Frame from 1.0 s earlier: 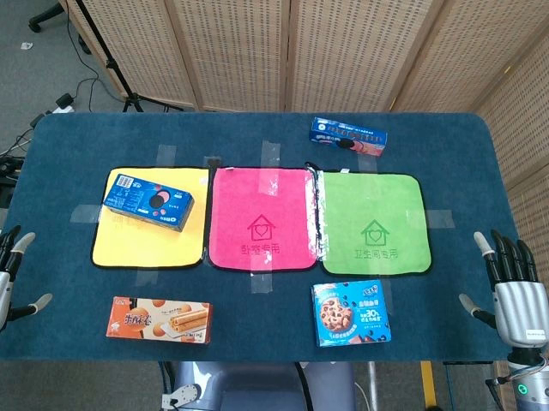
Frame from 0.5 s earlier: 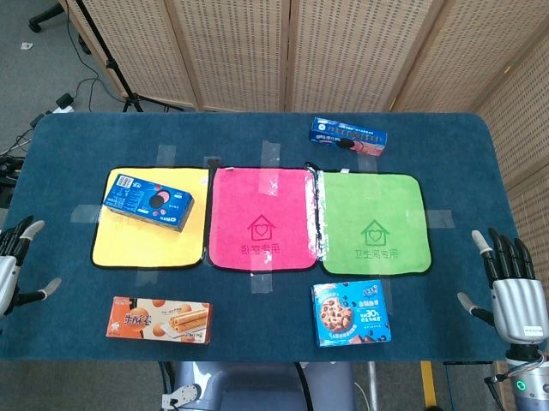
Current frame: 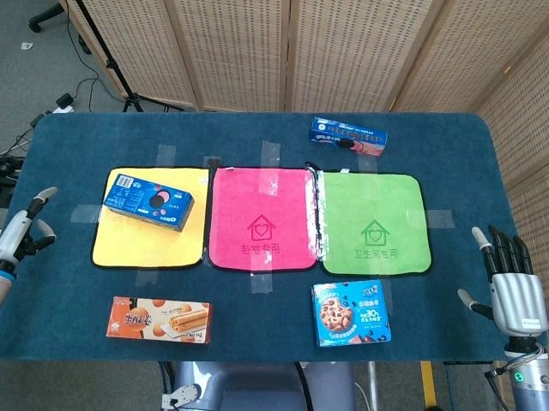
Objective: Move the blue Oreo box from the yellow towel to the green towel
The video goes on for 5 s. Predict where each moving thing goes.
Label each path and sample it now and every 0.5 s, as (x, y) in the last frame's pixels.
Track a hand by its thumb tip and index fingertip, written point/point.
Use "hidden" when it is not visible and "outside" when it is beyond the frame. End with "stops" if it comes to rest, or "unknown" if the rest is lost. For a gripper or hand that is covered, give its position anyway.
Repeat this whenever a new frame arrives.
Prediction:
blue Oreo box: (148, 202) (148, 202) (148, 202) (176, 210) (218, 225) (243, 237) (248, 240) (248, 240) (248, 240) (248, 240) (253, 239)
left robot hand: (39, 222)/(56, 189) (62, 203)/(74, 177) (95, 195)/(106, 174) (129, 200)/(143, 178) (174, 210)/(191, 186) (206, 214)/(222, 185) (198, 213)/(192, 161) (113, 232)/(89, 169) (55, 256)/(18, 193) stops
right robot hand: (459, 290)/(474, 229) (462, 289)/(477, 227) (464, 288)/(481, 226) (466, 288)/(483, 226) (468, 287)/(488, 225) (472, 286)/(493, 225) (455, 281)/(463, 219) (367, 248)/(369, 228) (259, 270)/(239, 250) (202, 278)/(193, 265) (205, 255)/(197, 240)

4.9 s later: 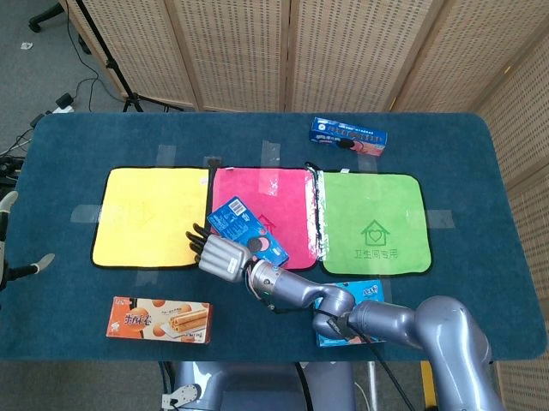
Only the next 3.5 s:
blue Oreo box: (248, 240) (272, 238) (300, 237) (325, 238) (328, 237) (328, 237) (328, 237) (359, 209)
left robot hand: (54, 254)/(16, 193) (58, 256)/(23, 194) (63, 258)/(32, 195) (69, 261)/(41, 197) stops
right robot hand: (199, 259)/(190, 244) (231, 241)/(222, 224) (267, 228)/(256, 210) (306, 211)/(295, 192) (299, 218)/(289, 203) (264, 283)/(251, 272) (291, 276)/(280, 262) (320, 244)/(310, 226)

